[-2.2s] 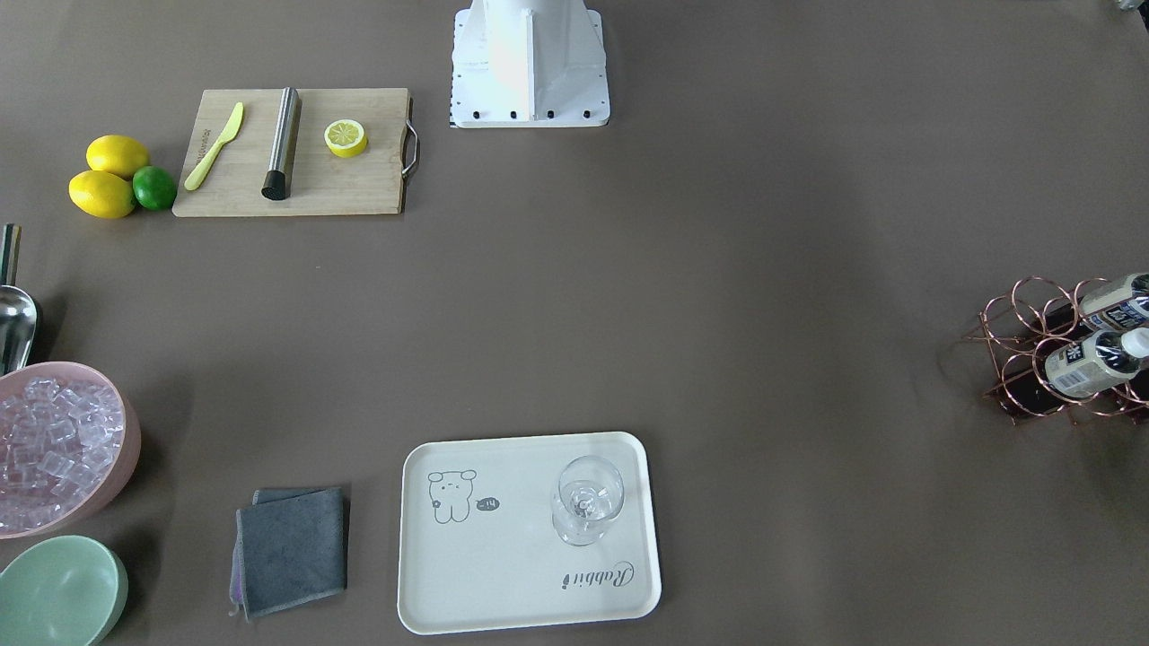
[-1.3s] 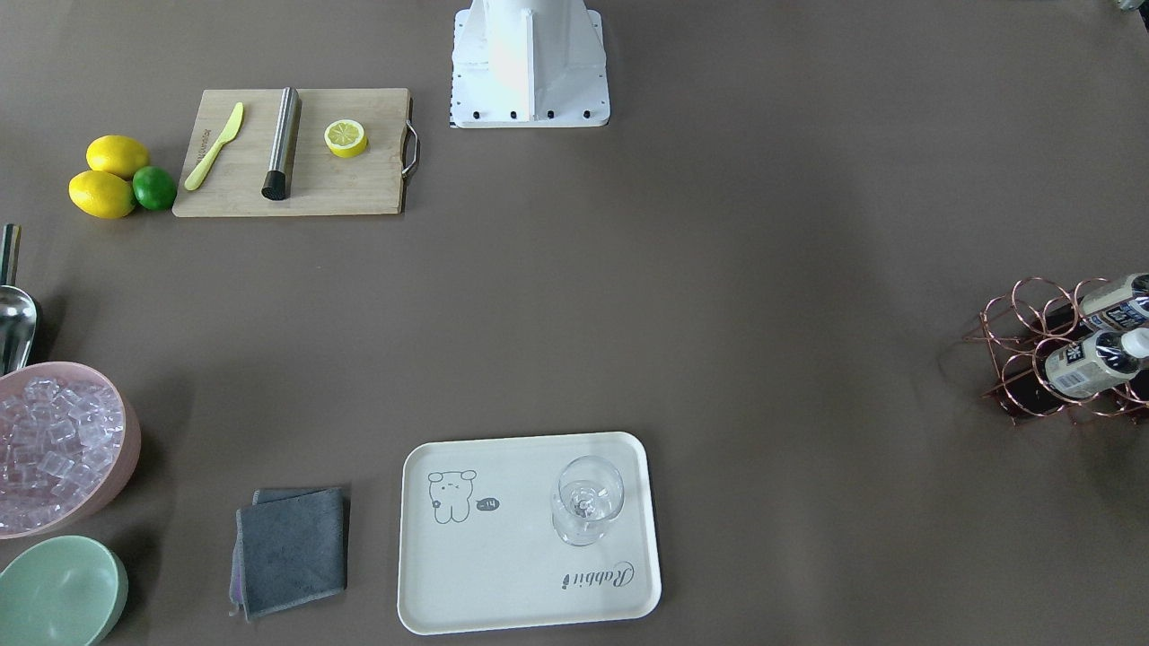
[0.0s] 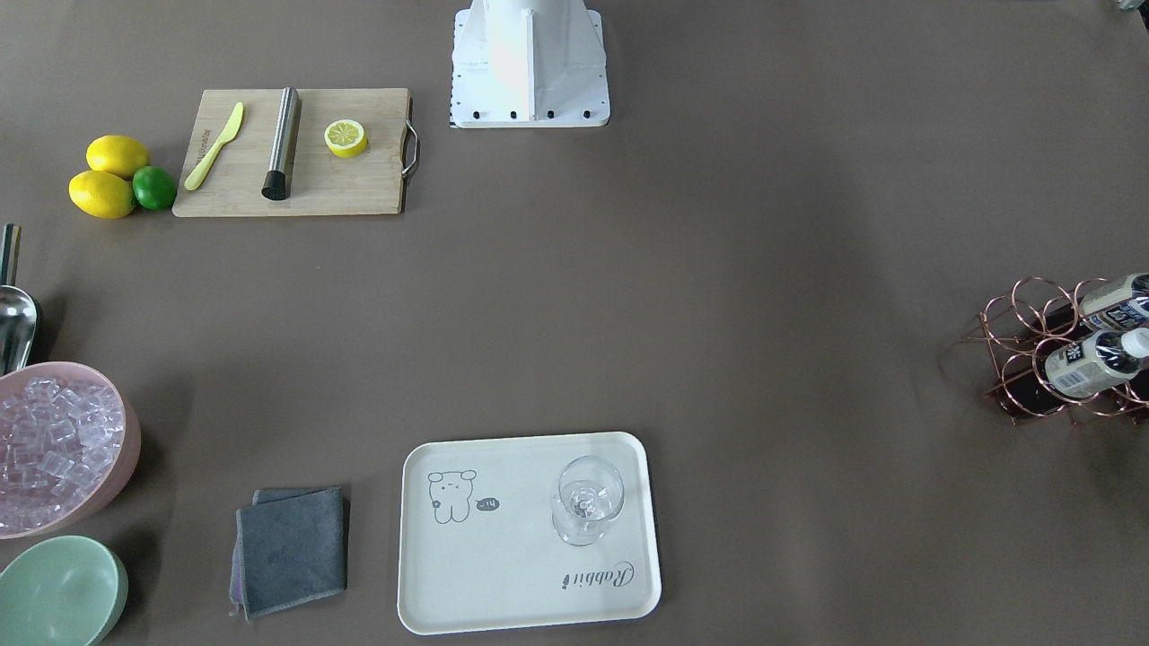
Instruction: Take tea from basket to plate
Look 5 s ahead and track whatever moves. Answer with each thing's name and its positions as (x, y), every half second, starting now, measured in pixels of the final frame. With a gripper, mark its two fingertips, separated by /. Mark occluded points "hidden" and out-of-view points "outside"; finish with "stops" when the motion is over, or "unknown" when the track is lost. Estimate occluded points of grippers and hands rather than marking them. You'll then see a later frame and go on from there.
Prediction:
copper wire basket: (1074, 350) (1074, 350) (1074, 350) (1073, 340) (1072, 329) (1063, 309) (1051, 287) (920, 274) (781, 262) (661, 262) (589, 256)
tea bottle with white cap: (1074, 371) (1074, 371) (1074, 371) (1074, 364) (1074, 355) (1061, 338) (1044, 317) (894, 308) (735, 300) (606, 300) (535, 291)
tea bottle with white cap: (1102, 310) (1102, 310) (1102, 310) (1102, 301) (1102, 291) (1093, 268) (1082, 241) (941, 227) (791, 216) (663, 221) (591, 219)
tea bottle with white cap: (1140, 386) (1140, 386) (1140, 386) (1141, 378) (1142, 368) (1140, 347) (1137, 321) (1018, 303) (889, 287) (754, 285) (678, 278)
right gripper: outside outside outside outside outside outside outside outside (898, 123)/(902, 155) (722, 131)/(725, 160) (624, 131)/(627, 157)

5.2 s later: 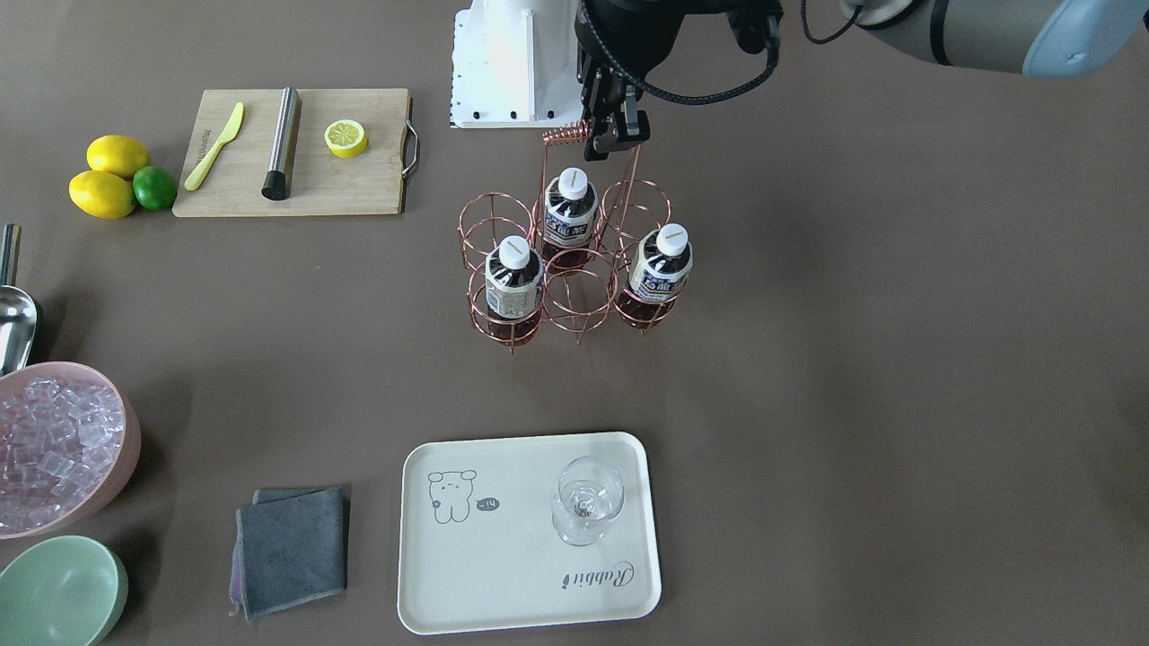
copper wire basket: (567, 255) (544, 244) (535, 243) (529, 241) (522, 237) (520, 237) (520, 234) (521, 229) stops
tea bottle with white cap: (513, 289) (486, 277) (474, 274) (469, 272) (463, 267) (459, 266) (459, 263) (461, 259) stops
tea bottle with white cap: (569, 219) (542, 208) (531, 208) (525, 207) (519, 203) (516, 203) (516, 200) (517, 196) stops
tea bottle with white cap: (655, 276) (628, 264) (617, 261) (609, 261) (598, 258) (595, 258) (595, 256) (596, 252) stops
right gripper: (594, 131)/(598, 156) (559, 120)/(560, 144) (543, 114)/(543, 138) (534, 118)/(533, 141) (524, 125)/(522, 147) stops

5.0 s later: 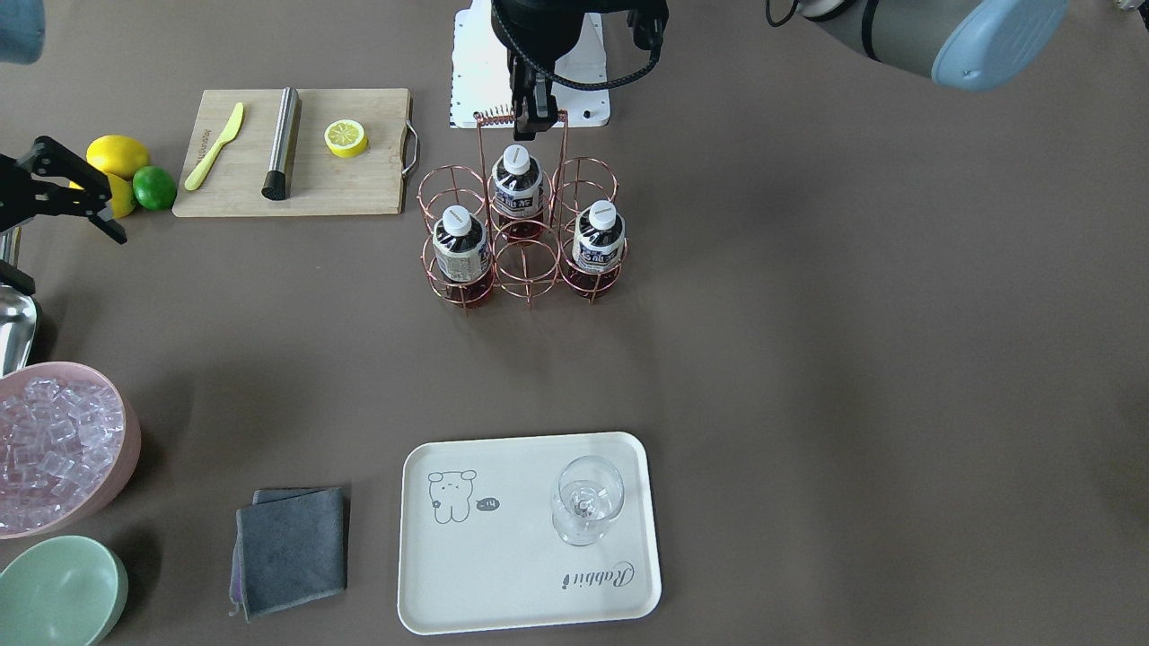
left gripper: (32, 291)/(124, 240) (196, 263)/(266, 209) (359, 235)/(408, 178) (394, 235)/(436, 183) (413, 240)/(449, 193) (423, 241)/(457, 196) (427, 238)/(460, 194) (430, 234)/(462, 191) (434, 231)/(466, 189) (439, 226)/(470, 187) (443, 223)/(472, 188)

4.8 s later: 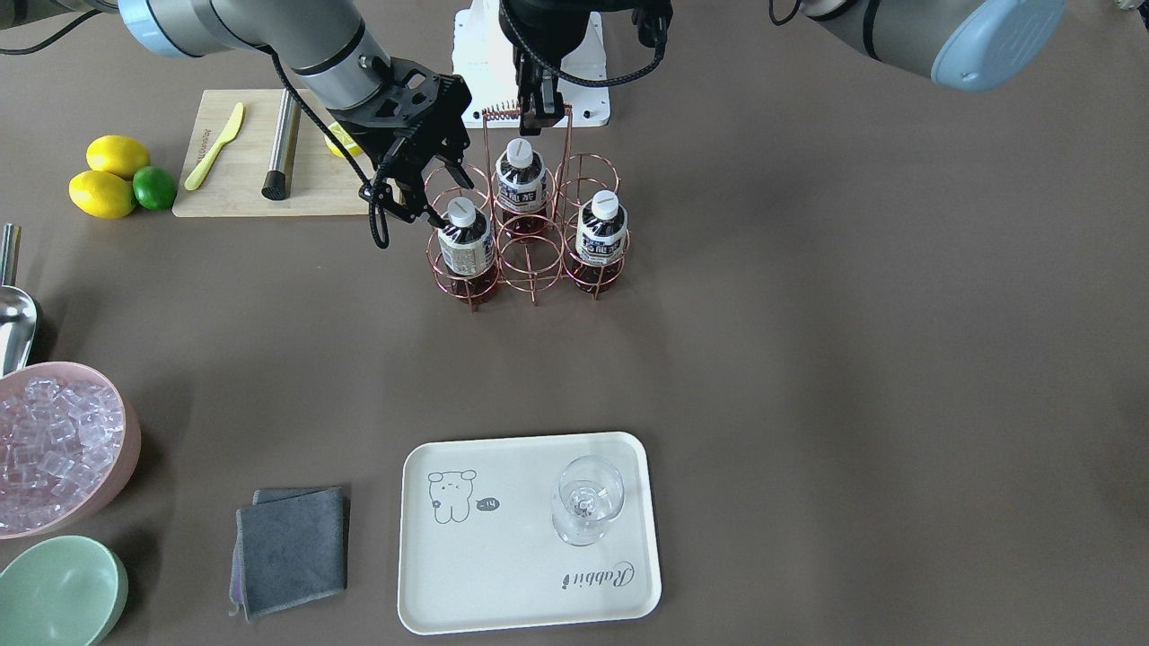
tea bottle with white cap: (467, 246) (467, 245) (467, 245) (467, 243) (466, 236) (465, 228) (463, 225) (458, 228) (454, 229) (453, 226) (451, 219)
left gripper: (442, 224)/(472, 187) (445, 222)/(472, 189) (449, 219)/(472, 192) (452, 216)/(472, 193) (452, 207)/(472, 185) (451, 199)/(472, 177) (448, 195)/(469, 173) (441, 196)/(461, 173) (435, 197)/(455, 173) (430, 195)/(451, 170) (424, 187)/(446, 161)

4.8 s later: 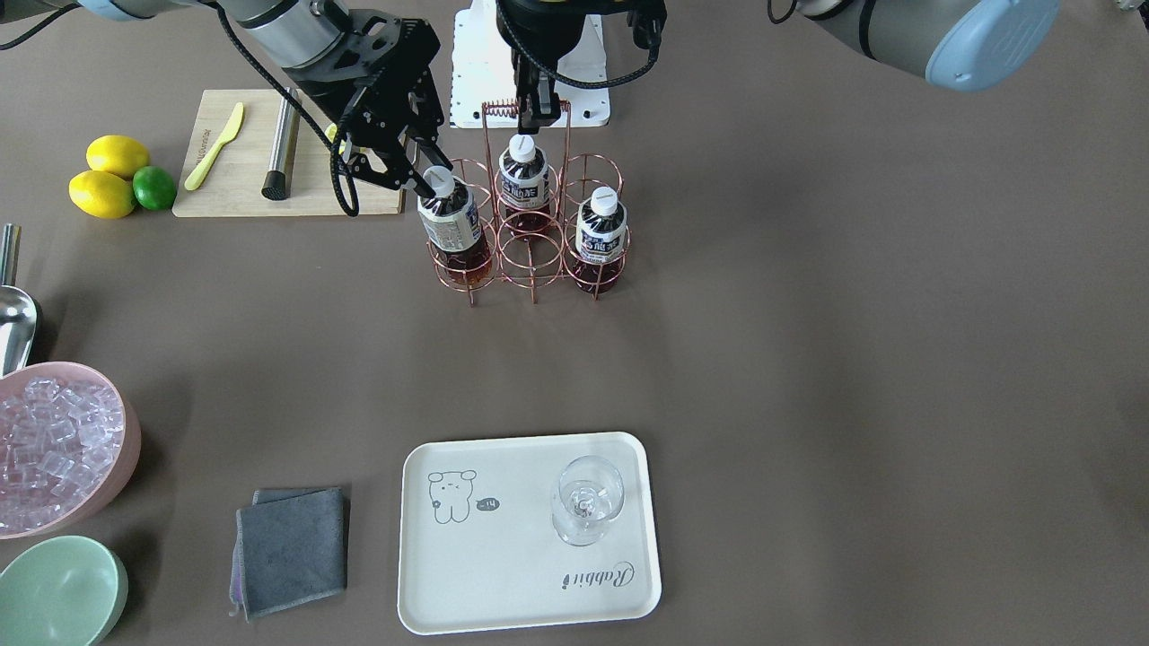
copper wire basket: (528, 219) (528, 219) (528, 219) (528, 219) (528, 219) (528, 219) (559, 217) (626, 214) (694, 210) (771, 207) (855, 204)
tea bottle with white cap: (452, 224) (449, 213) (445, 201) (440, 194) (423, 233) (406, 271) (403, 322) (418, 386) (433, 450) (445, 486) (456, 499)
tea bottle with white cap: (524, 183) (524, 183) (524, 183) (524, 183) (526, 183) (527, 183) (559, 182) (626, 179) (694, 175) (774, 173) (865, 171)
tea bottle with white cap: (600, 239) (600, 239) (600, 239) (600, 239) (602, 239) (604, 239) (637, 237) (708, 234) (779, 231) (857, 233) (940, 240)
left gripper: (427, 194)/(449, 169) (421, 179)/(443, 153) (415, 164)/(436, 138) (408, 154)/(429, 127) (389, 195)/(414, 166) (369, 235)/(398, 205) (366, 290)/(398, 259) (382, 364)/(416, 333) (398, 438)/(434, 406) (414, 478)/(447, 446) (428, 490)/(457, 458)
right gripper: (528, 109)/(528, 131) (528, 109)/(528, 131) (528, 109)/(528, 131) (528, 109)/(528, 131) (534, 106)/(534, 128) (539, 104)/(539, 125) (582, 97)/(582, 120) (671, 86)/(671, 110) (760, 75)/(760, 101) (862, 74)/(860, 102) (973, 82)/(968, 110)

